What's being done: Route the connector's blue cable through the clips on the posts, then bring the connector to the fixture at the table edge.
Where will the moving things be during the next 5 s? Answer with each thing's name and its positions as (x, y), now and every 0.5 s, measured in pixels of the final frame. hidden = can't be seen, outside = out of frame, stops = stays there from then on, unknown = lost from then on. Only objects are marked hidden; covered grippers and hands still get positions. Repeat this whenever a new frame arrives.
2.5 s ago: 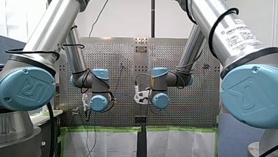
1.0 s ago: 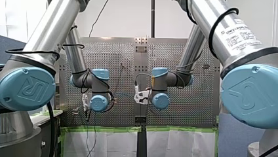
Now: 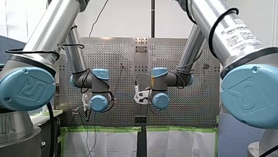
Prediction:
blue cable with connector: (109, 99) (109, 99) (109, 102) (109, 102) (109, 102) (107, 97) (105, 90) (104, 84) (104, 81) (105, 78) (106, 77)
robot's left gripper: (109, 96) (109, 96) (109, 100) (109, 100) (109, 100) (110, 95) (104, 87) (104, 76) (103, 73) (106, 69) (108, 66)
robot's right gripper: (149, 93) (149, 92) (148, 98) (148, 100) (148, 100) (141, 89) (143, 79) (146, 73) (148, 71) (151, 67) (153, 66)

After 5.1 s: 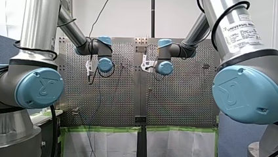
robot's right gripper: (153, 66) (154, 67) (154, 66) (155, 68) (155, 68) (158, 67) (161, 67) (162, 67) (160, 69) (160, 65) (161, 65)

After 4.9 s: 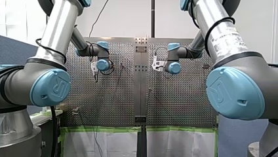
blue cable with connector: (108, 74) (108, 74) (108, 74) (109, 76) (110, 76) (111, 77) (112, 77) (113, 76) (115, 75) (115, 75) (117, 74)
robot's left gripper: (110, 65) (110, 66) (109, 67) (109, 73) (110, 71) (112, 71) (115, 69) (117, 65) (118, 67) (119, 66) (124, 61)

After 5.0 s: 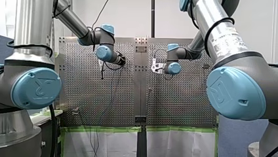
blue cable with connector: (117, 74) (119, 74) (120, 75) (119, 77) (119, 79) stops
robot's left gripper: (124, 61) (131, 59) (133, 63) (128, 68) (127, 65) (128, 67) (131, 66) (130, 66) (131, 67) (130, 66) (128, 66)

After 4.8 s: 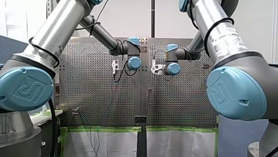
blue cable with connector: (119, 79) (119, 79) (119, 79) (119, 79) (119, 80) (119, 81) (119, 83) (119, 85) (119, 87) stops
robot's left gripper: (128, 66) (129, 66) (129, 65) (130, 65) (131, 67) (132, 71) (132, 75) (131, 79) (135, 88) (137, 89) (138, 88)
robot's right gripper: (161, 71) (161, 72) (161, 72) (161, 72) (161, 72) (161, 74) (161, 77) (161, 79) (163, 78) (166, 78) (168, 83)

